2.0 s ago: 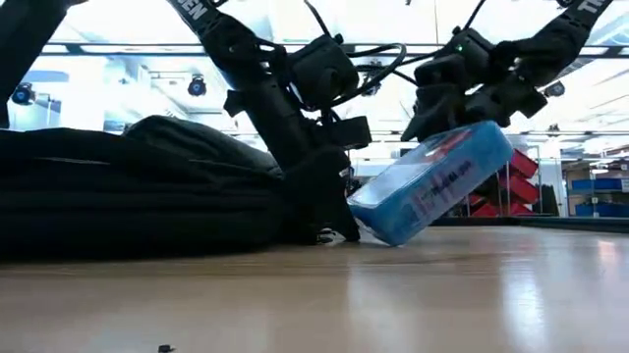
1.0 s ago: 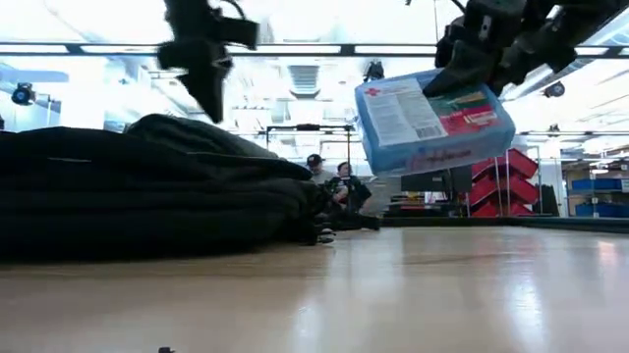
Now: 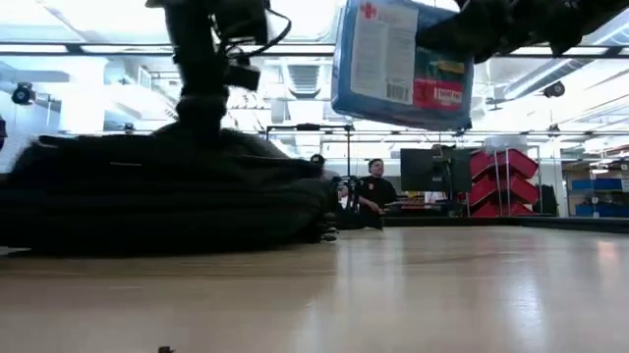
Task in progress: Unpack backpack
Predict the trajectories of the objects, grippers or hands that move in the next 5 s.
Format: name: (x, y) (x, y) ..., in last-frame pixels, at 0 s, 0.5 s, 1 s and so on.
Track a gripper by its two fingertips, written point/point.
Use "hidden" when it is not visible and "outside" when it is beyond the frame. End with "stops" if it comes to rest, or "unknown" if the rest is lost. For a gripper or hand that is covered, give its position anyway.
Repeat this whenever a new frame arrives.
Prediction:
blue first aid kit: (404, 61) (339, 81) (291, 107) (289, 138) (301, 153) (293, 153) (293, 153) (285, 154) (277, 155) (292, 157) (314, 160)
black backpack: (165, 192) (209, 186) (237, 180) (238, 178) (238, 182) (241, 185) (239, 185) (250, 170) (261, 155) (273, 151) (286, 150)
left gripper: (198, 152)/(205, 152) (233, 105)/(240, 105) (259, 73)/(266, 73) (263, 77)/(270, 77) (266, 95)/(274, 95) (280, 86)/(288, 84) (282, 52)/(287, 48) outside outside outside (267, 47)/(277, 47)
right gripper: (416, 38)/(428, 28) (348, 68)/(356, 54) (298, 101)/(302, 80) (301, 111)/(301, 87) (344, 100)/(353, 98) (365, 124)/(386, 141) (349, 138)/(358, 142) (353, 95)/(360, 93) (358, 53)/(363, 44) (369, 69)/(374, 60) (383, 100)/(386, 93)

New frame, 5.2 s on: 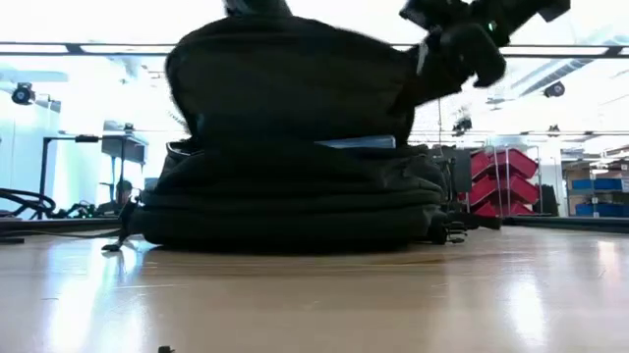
blue first aid kit: (322, 161) (320, 162) (320, 162) (320, 162) (322, 162) (324, 162) (330, 162) (334, 162) (334, 162) (339, 162) (342, 162)
black backpack: (291, 149) (287, 171) (285, 171) (279, 173) (279, 173) (279, 174) (284, 174) (287, 174) (287, 174) (293, 169) (297, 166)
left gripper: (267, 47)/(277, 47) (248, 127)/(258, 126) (210, 137)/(220, 135) (193, 170)/(201, 167) (193, 170)/(201, 167) (193, 170)/(202, 167) (197, 168)/(206, 165) (200, 166)/(208, 163) (200, 166)/(208, 163) (229, 132)/(238, 129) (252, 100)/(266, 100)
right gripper: (388, 113)/(391, 106) (438, 124)/(429, 108) (401, 164)/(390, 152) (398, 166)/(384, 150) (397, 166)/(384, 153) (396, 166)/(384, 155) (400, 165)/(390, 157) (404, 164)/(386, 151) (403, 166)/(391, 156) (404, 159)/(395, 152) (405, 150)/(399, 145)

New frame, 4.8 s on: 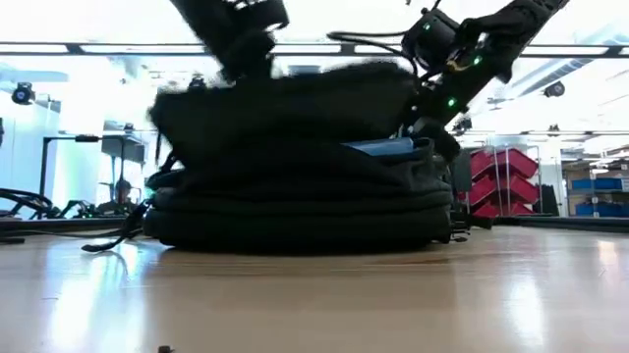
blue first aid kit: (342, 162) (342, 162) (342, 162) (342, 162) (337, 163) (329, 164) (324, 165) (322, 165) (321, 165) (320, 164) (326, 165)
black backpack: (297, 165) (298, 169) (299, 173) (299, 173) (296, 174) (290, 176) (286, 176) (283, 176) (281, 175) (280, 174) (275, 175)
left gripper: (251, 106)/(260, 104) (254, 90)/(275, 93) (264, 84)/(291, 90) (294, 118)/(316, 120) (305, 134)/(322, 134) (304, 139)/(314, 138) (301, 141)/(308, 139) (297, 140)/(305, 138) (294, 140)/(302, 138) (291, 142)/(299, 140) (276, 142)/(284, 140)
right gripper: (404, 153)/(397, 147) (407, 146)/(401, 142) (410, 142)/(406, 138) (414, 143)/(410, 139) (438, 130)/(434, 126) (475, 106)/(471, 103) (467, 116)/(461, 110) (428, 146)/(419, 138) (407, 163)/(398, 155) (418, 147)/(413, 141) (433, 131)/(428, 125)

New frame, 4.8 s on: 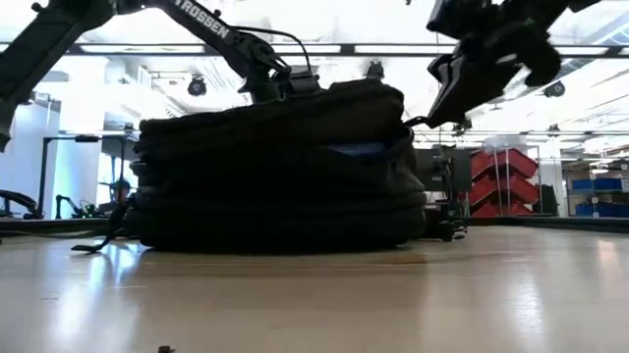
blue first aid kit: (318, 164) (338, 167) (358, 169) (368, 171) (340, 169) (312, 166) (290, 167) (297, 169) (309, 162) hidden hidden
black backpack: (278, 173) (270, 177) (262, 182) (255, 185) (250, 180) (246, 175) (234, 175) (230, 179) (235, 180) (224, 180) (208, 181)
left gripper: (289, 142)/(297, 140) (258, 141)/(266, 140) (226, 141)/(234, 140) (208, 138)/(216, 137) (240, 124)/(248, 124) (273, 111)/(280, 110) (289, 106)/(297, 105) (314, 119)/(322, 118) (325, 136)/(333, 134) (315, 139)/(323, 137) (313, 127)/(321, 125)
right gripper: (431, 127)/(427, 122) (434, 136)/(429, 131) (437, 145)/(431, 140) (439, 150)/(433, 146) (439, 140)/(433, 136) (439, 130)/(433, 126) (433, 134)/(429, 130) (430, 141)/(426, 137) (414, 129)/(409, 124) (355, 77)/(351, 70) (347, 75)/(344, 68)

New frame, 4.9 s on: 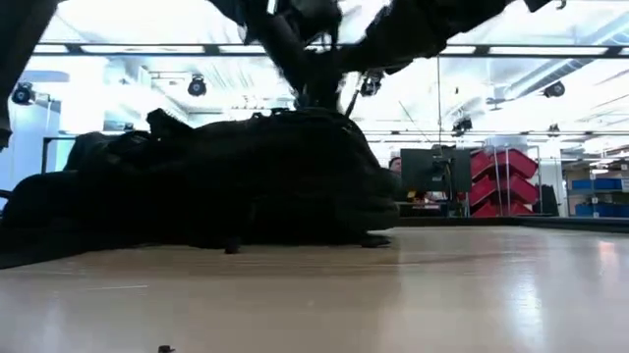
black backpack: (208, 180) (207, 182) (205, 185) (204, 184) (214, 178) (215, 176) (214, 176) (220, 176) (227, 171) (263, 173) (302, 175)
left gripper: (313, 126)/(321, 125) (309, 131)/(317, 129) (305, 136)/(313, 134) (309, 132)/(317, 129) (285, 49)/(294, 41) (270, 161)/(281, 150) (283, 169)/(292, 160) (335, 160)/(342, 152) (339, 159)/(346, 150) (339, 151)/(347, 141) (334, 145)/(343, 134)
right gripper: (340, 71)/(337, 64) (374, 92)/(371, 86) (409, 113)/(404, 108) (406, 139)/(401, 132) (388, 173)/(380, 166) (382, 176)/(374, 170) (380, 174)/(372, 169) (376, 169)/(370, 163) (385, 148)/(379, 141) (406, 136)/(400, 128) (434, 134)/(428, 125)

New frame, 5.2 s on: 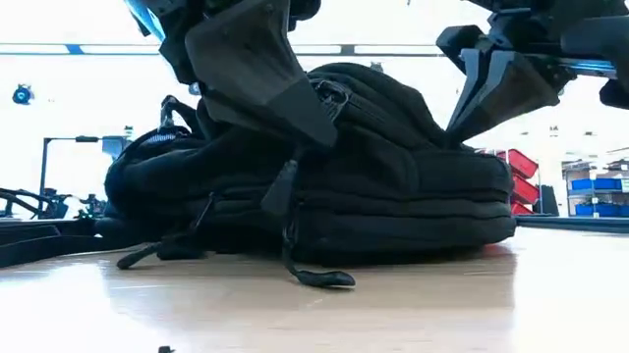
black backpack: (309, 176) (324, 168) (331, 172) (313, 177) (307, 178) (343, 183) (366, 189) (375, 186) (411, 165) (405, 185) (395, 188)
left gripper: (327, 149)/(336, 137) (352, 108)/(361, 96) (318, 90)/(330, 79) (209, 84)/(220, 78) (172, 99)/(180, 95) (226, 144)/(236, 139) (255, 180)/(266, 176) (230, 180)/(241, 177) (374, 98)/(384, 87) (344, 179)/(358, 169) (266, 216)/(287, 203)
right gripper: (452, 144)/(445, 136) (418, 87)/(412, 75) (404, 105)/(397, 94) (443, 187)/(433, 176) (487, 241)/(475, 231) (436, 178)/(426, 170) (384, 132)/(376, 126) (453, 205)/(442, 194) (423, 65)/(417, 53) (409, 122)/(401, 115) (402, 141)/(394, 135)

